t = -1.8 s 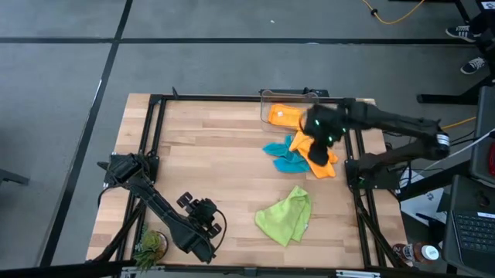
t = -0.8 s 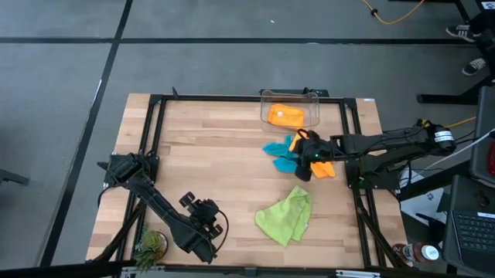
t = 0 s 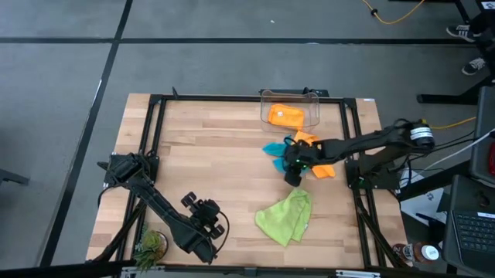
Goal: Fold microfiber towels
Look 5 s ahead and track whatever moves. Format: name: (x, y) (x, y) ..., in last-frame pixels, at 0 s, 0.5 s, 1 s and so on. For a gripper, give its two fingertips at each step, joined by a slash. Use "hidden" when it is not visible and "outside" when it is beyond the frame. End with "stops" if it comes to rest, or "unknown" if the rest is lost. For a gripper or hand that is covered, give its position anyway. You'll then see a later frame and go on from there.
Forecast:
teal microfiber towel: (288, 155) (284, 156) (282, 157) (285, 163) (279, 170) (259, 177) (237, 189) (241, 187) (245, 185) (246, 185) (254, 188)
orange microfiber towel: (314, 154) (311, 155) (307, 157) (292, 168) (284, 174) stops
robot's left gripper: (210, 202)/(215, 208) (210, 202)/(215, 207) (210, 202)/(215, 207) (211, 202)/(216, 207) (211, 202)/(216, 207) (208, 200)/(212, 206) (196, 202)/(201, 208) (214, 202)/(219, 210) (231, 196)/(235, 206) (233, 184)/(238, 194) (228, 182)/(233, 190)
robot's right gripper: (284, 168)/(287, 162) (275, 170)/(277, 165) (270, 176)/(270, 176) (270, 168)/(270, 168) (296, 137)/(296, 137) (277, 143)/(277, 143) (245, 172)/(245, 172) (242, 175)/(242, 175) (242, 164)/(242, 164) (243, 167)/(243, 167) (251, 171)/(251, 171)

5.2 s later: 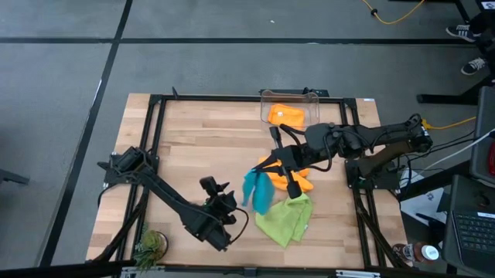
teal microfiber towel: (259, 190) (254, 185) (256, 186) (258, 186) (257, 186) (257, 187) (249, 189) (240, 192) (224, 184) (210, 161) (203, 153)
robot's left gripper: (230, 184)/(233, 191) (231, 197)/(235, 205) (234, 191)/(238, 201) (243, 195)/(247, 206) (244, 191)/(248, 202) (245, 193)/(247, 199) (234, 191)/(234, 191) (211, 192)/(211, 192) (195, 182)/(195, 182) (170, 156)/(170, 156) (168, 153)/(168, 153)
robot's right gripper: (253, 171)/(253, 171) (254, 169)/(254, 169) (255, 170)/(255, 170) (255, 170)/(255, 170) (255, 170)/(255, 170) (255, 171)/(255, 171) (259, 177)/(259, 177) (259, 185)/(259, 185) (244, 173)/(244, 173) (236, 146)/(236, 146) (226, 137)/(226, 137)

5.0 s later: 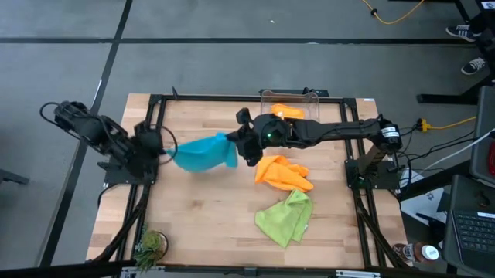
teal microfiber towel: (203, 153) (203, 141) (208, 171) (209, 182) (210, 177) stops
robot's left gripper: (168, 153)/(168, 153) (165, 128)/(165, 128) (162, 182)/(162, 182) (167, 191)/(167, 191) (174, 172)/(174, 172) (177, 160)/(180, 166) (178, 159)/(182, 166) (199, 178)/(202, 185) (198, 180)/(201, 187) (198, 180)/(201, 187) (204, 180)/(206, 188)
robot's right gripper: (226, 137)/(226, 137) (230, 127)/(230, 127) (234, 197)/(234, 197) (233, 204)/(233, 204) (232, 178)/(232, 178) (236, 174)/(237, 165) (243, 168)/(246, 157) (234, 191)/(234, 181) (234, 176)/(235, 167) (243, 150)/(247, 143) (242, 162)/(245, 153)

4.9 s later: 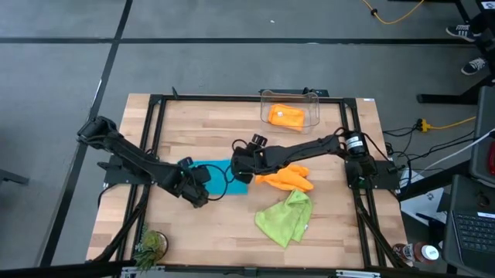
orange microfiber towel: (284, 174) (284, 174) (284, 174) (284, 174) (284, 174) (284, 174) (284, 174) (284, 174) (284, 174) (307, 166) (323, 161)
robot's left gripper: (202, 178)/(205, 185) (209, 181)/(211, 190) (212, 183)/(214, 191) (212, 183)/(214, 191) (212, 183)/(214, 191) (212, 183)/(214, 191) (212, 183)/(214, 191) (214, 182)/(216, 190) (214, 182)/(217, 190) stops
robot's right gripper: (242, 158)/(246, 149) (242, 171)/(243, 162) (268, 176)/(268, 165) (272, 184)/(270, 173) (271, 184)/(269, 173) (268, 185)/(266, 174) (281, 188)/(278, 178) (293, 175)/(294, 164) (269, 186)/(271, 176) (298, 169)/(303, 161) (286, 193)/(288, 184)

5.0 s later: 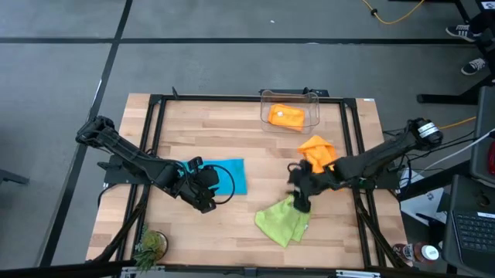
teal microfiber towel: (212, 178) (212, 178) (212, 178) (212, 178) (212, 178) (212, 178) (225, 190) (233, 199) (220, 194) (214, 192) (214, 192)
green microfiber towel: (286, 218) (288, 219) (309, 186) stops
robot's left gripper: (217, 179)/(219, 188) (217, 179)/(219, 188) (217, 180)/(220, 188) (220, 182)/(224, 189) (217, 174)/(223, 179) (216, 172)/(222, 176) (230, 179)/(235, 185) (238, 201)/(238, 209) (232, 188)/(232, 194) stops
robot's right gripper: (286, 193)/(288, 184) (292, 224)/(293, 215) (317, 182)/(323, 175) (292, 181)/(298, 173) (291, 179)/(296, 171) (292, 178)/(297, 170) (292, 180)/(297, 171) (293, 182)/(298, 174) (293, 182)/(297, 174) (293, 182)/(297, 174) (289, 188)/(293, 179)

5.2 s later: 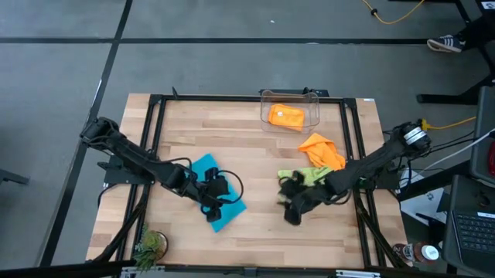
robot's left gripper: (230, 195)/(231, 201) (228, 197)/(229, 204) (227, 197)/(228, 204) (227, 196)/(227, 202) (227, 195)/(228, 202) (226, 197)/(227, 204) (226, 198)/(227, 205) (222, 205)/(222, 212) (224, 227)/(225, 233) (225, 225)/(226, 232) (216, 218)/(218, 227)
robot's right gripper: (277, 203)/(279, 193) (254, 216)/(254, 207) (243, 219)/(242, 209) (229, 208)/(228, 199) (221, 198)/(221, 188) (218, 191)/(219, 182) (228, 187)/(229, 178) (236, 213)/(232, 204) stops

